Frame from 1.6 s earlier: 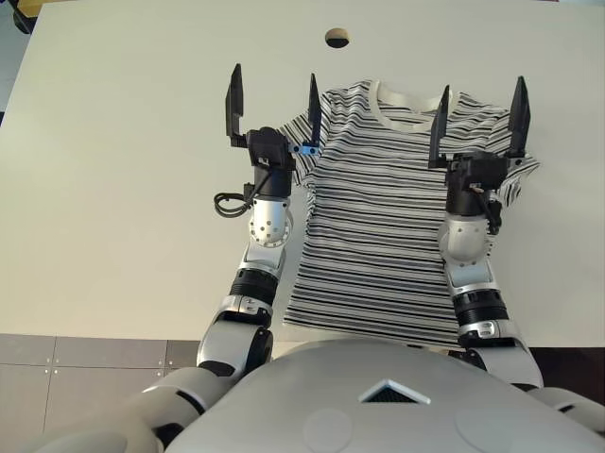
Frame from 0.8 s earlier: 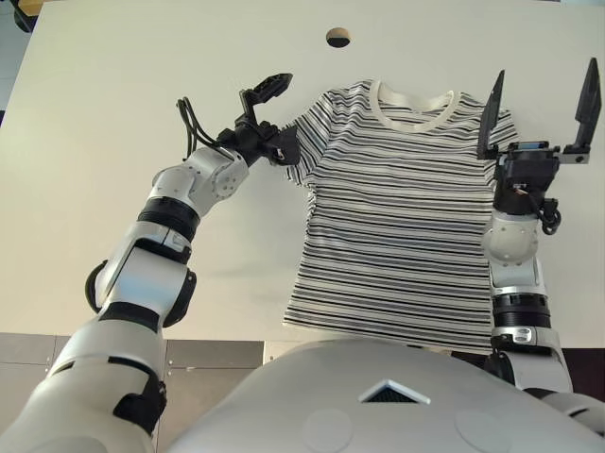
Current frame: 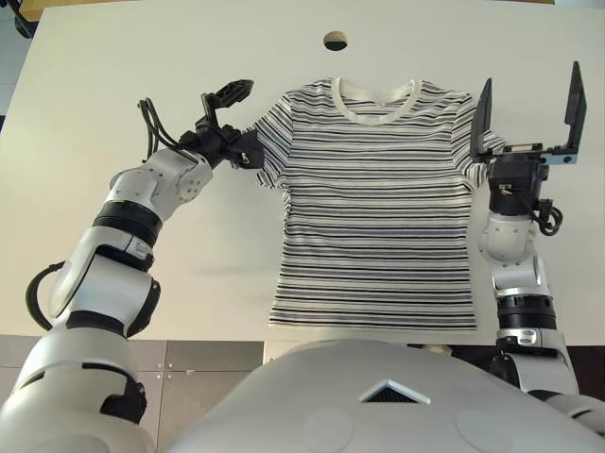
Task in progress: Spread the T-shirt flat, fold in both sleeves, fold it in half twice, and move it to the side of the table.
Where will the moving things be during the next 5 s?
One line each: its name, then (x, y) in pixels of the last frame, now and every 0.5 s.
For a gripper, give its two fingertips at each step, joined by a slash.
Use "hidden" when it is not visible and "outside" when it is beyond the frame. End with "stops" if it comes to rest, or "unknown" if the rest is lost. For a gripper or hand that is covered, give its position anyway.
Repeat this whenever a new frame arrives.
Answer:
black and white striped T-shirt: (375, 198) (375, 198) (375, 198) (373, 205) (370, 215) stops
left gripper: (253, 81)/(257, 130) (201, 50)/(227, 98) (148, 19)/(197, 67) (174, 38)/(210, 86) (223, 79)/(234, 126) (241, 98)/(244, 141) (251, 112)/(250, 150) (259, 123)/(255, 153) (262, 118)/(258, 138) (264, 114)/(262, 122) (258, 76)/(272, 95)
right gripper: (490, 77)/(577, 60) (429, 162)/(475, 137) (368, 247)/(374, 213) (364, 231)/(384, 184) (383, 170)/(441, 106) (386, 160)/(450, 95) (386, 163)/(449, 100) (392, 161)/(455, 102) (425, 143)/(492, 93) (458, 124)/(529, 84) (484, 133)/(539, 94)

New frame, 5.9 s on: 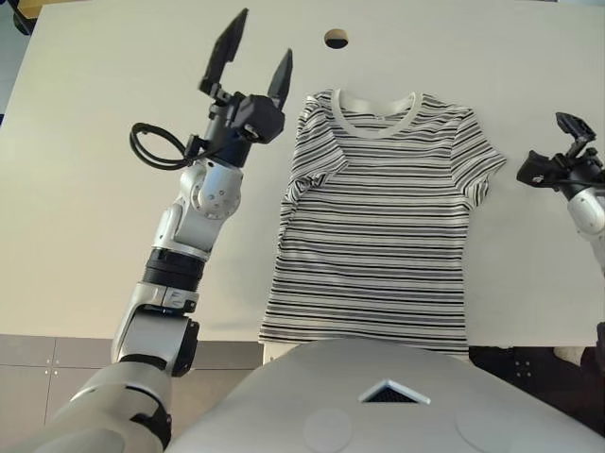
left gripper: (247, 8)/(290, 48) (243, 16)/(286, 56) (239, 17)/(282, 56) (244, 12)/(289, 53) (249, 12)/(294, 54) (254, 24)/(297, 65) (259, 41)/(299, 80) (258, 134)/(279, 171) (265, 241)/(263, 277) (286, 290)/(271, 324) (294, 319)/(277, 346)
right gripper: (530, 151)/(556, 113) (507, 162)/(524, 119) (493, 168)/(503, 129) (496, 162)/(497, 139) (485, 153)/(482, 141) (461, 146)/(458, 136) (433, 139)/(443, 120) (448, 215)/(460, 190) (465, 309)/(466, 282) (446, 333)/(435, 306) (435, 336)/(424, 318)

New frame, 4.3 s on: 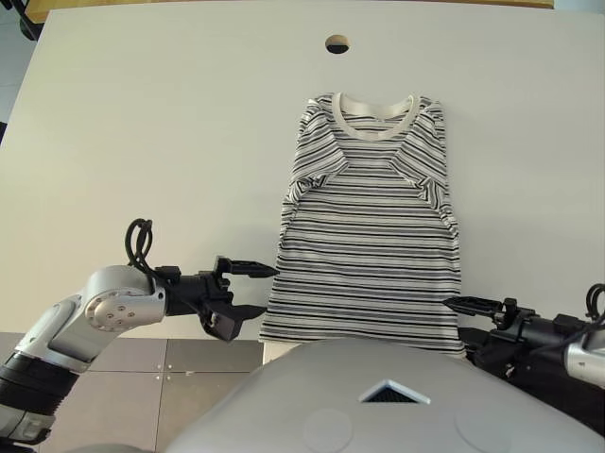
black and white striped T-shirt: (368, 226) (367, 225) (367, 224) (372, 219) (374, 181) (375, 155) (372, 151) (366, 151) (363, 160) (362, 201) (341, 213)
left gripper: (280, 272)/(268, 309) (296, 316)/(276, 348) (292, 324)/(279, 343) (303, 281)/(289, 293) (302, 161)/(297, 172) (296, 93)/(298, 103) (267, 81)/(279, 96) (207, 46)/(241, 68) (155, 35)/(206, 50) (152, 54)/(202, 68) (146, 55)/(196, 67)
right gripper: (452, 331)/(441, 302) (438, 336)/(424, 311) (431, 337)/(424, 327) (430, 320)/(424, 311) (455, 195)/(456, 188) (468, 108)/(474, 102) (459, 85)/(475, 71) (444, 110)/(467, 83) (421, 195)/(424, 173) (367, 272)/(356, 253) (320, 220)/(314, 193)

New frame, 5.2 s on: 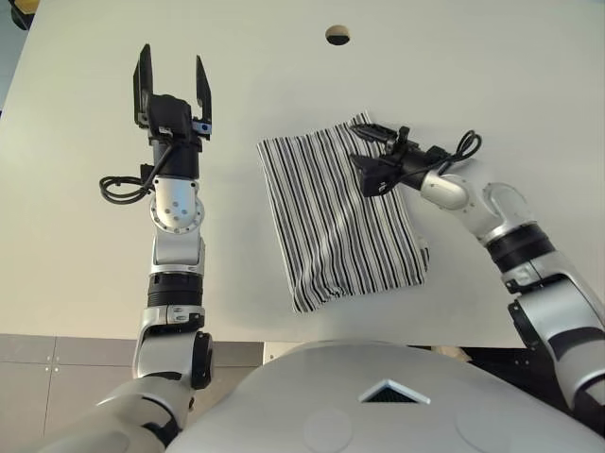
black and white striped T-shirt: (341, 213) (360, 206) (360, 206) (360, 206) (360, 206) (360, 207) (357, 226) (353, 207) (348, 189) (346, 181) (367, 158)
left gripper: (147, 43)/(199, 55) (180, 45)/(225, 62) (254, 160)/(273, 194) (287, 228)/(287, 263) (318, 247)/(301, 286) (318, 266)/(303, 286) (313, 295)/(300, 307) (298, 225)/(296, 237) (283, 154)/(292, 168) (223, 98)/(255, 119) (160, 76)/(212, 89)
right gripper: (349, 155)/(349, 126) (393, 165)/(406, 139) (456, 246)/(471, 212) (431, 278)/(428, 241) (417, 289)/(406, 253) (411, 282)/(399, 269) (415, 299)/(403, 285) (402, 233)/(402, 216) (390, 168)/(401, 147) (357, 151)/(377, 121) (351, 149)/(367, 126)

